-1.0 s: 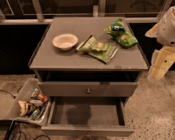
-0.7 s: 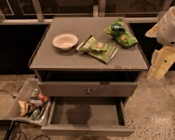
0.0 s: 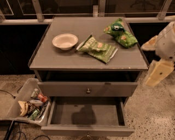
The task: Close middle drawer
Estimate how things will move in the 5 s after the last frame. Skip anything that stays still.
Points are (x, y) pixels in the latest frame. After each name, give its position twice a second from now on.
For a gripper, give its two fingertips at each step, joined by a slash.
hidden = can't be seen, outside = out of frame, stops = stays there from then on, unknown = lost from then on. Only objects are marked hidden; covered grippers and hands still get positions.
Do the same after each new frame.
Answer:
robot gripper: (141, 48)/(145, 86) (137, 76)/(139, 91) (137, 84)/(138, 91) (135, 87)/(137, 91) (132, 92)/(132, 95) (126, 103)/(127, 107) (123, 111)/(123, 114) (120, 116)/(120, 119) (117, 121)/(117, 124) (113, 129)/(113, 132) (111, 134)/(112, 137)

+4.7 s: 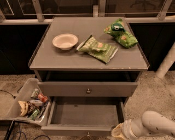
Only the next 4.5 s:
gray drawer with metal knob: (87, 116) (87, 116) (87, 116) (87, 116) (87, 116) (88, 111) (88, 108) (88, 106) (88, 105) (88, 103)
robot gripper: (112, 132)/(112, 135) (111, 135)/(112, 138) (110, 138)/(111, 139) (110, 135)/(112, 139) (110, 133)/(113, 139) (112, 123)/(112, 139) (110, 118)/(110, 129) (108, 114)/(108, 116) (108, 110)/(108, 120) (110, 107)/(108, 127)

